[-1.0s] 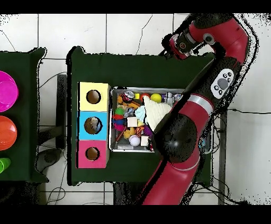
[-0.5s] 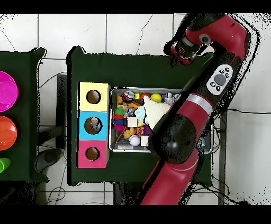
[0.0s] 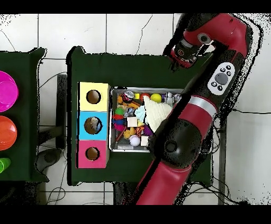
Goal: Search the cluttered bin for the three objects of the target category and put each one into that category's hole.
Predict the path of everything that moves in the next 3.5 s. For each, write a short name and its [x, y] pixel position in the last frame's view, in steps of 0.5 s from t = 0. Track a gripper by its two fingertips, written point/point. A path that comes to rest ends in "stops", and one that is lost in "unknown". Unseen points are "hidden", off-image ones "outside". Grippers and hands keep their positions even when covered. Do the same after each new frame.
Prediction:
gripper: [175, 71]/[175, 71] [180, 78]/[180, 78] [153, 82]/[153, 82] [143, 74]/[143, 74] [153, 69]/[153, 69] [155, 72]/[155, 72] [149, 73]/[149, 73] [144, 75]/[144, 75]

